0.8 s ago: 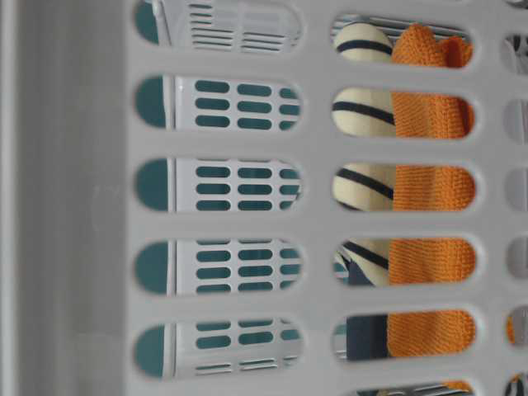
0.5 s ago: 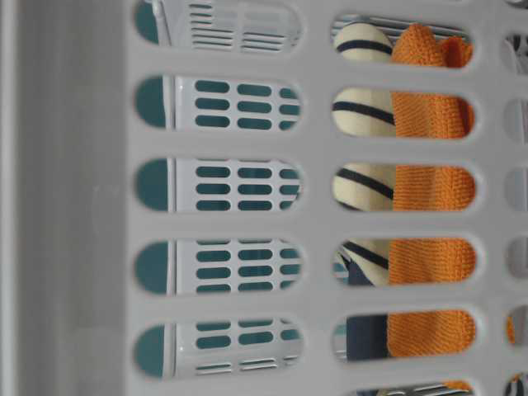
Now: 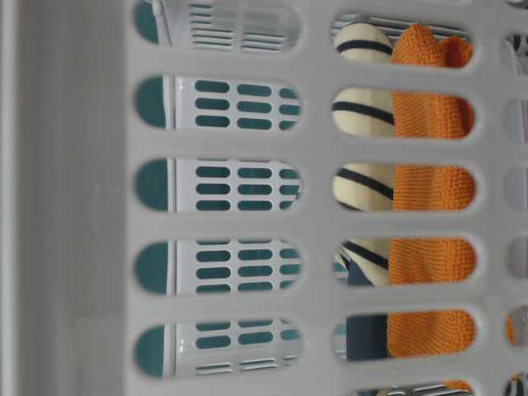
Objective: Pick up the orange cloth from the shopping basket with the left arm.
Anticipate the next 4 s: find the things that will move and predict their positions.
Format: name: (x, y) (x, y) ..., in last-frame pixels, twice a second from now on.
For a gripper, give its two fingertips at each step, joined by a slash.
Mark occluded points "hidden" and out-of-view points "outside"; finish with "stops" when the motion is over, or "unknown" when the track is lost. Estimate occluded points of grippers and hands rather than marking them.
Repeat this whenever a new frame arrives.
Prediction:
orange knitted cloth: (446, 210) (446, 210) (446, 210) (447, 211) (449, 211) (371, 213) hidden hidden hidden
black robot gripper: outside outside (258, 206)/(247, 208) (398, 205)/(374, 206) (496, 201)/(473, 203) (405, 198)/(397, 199) outside outside outside

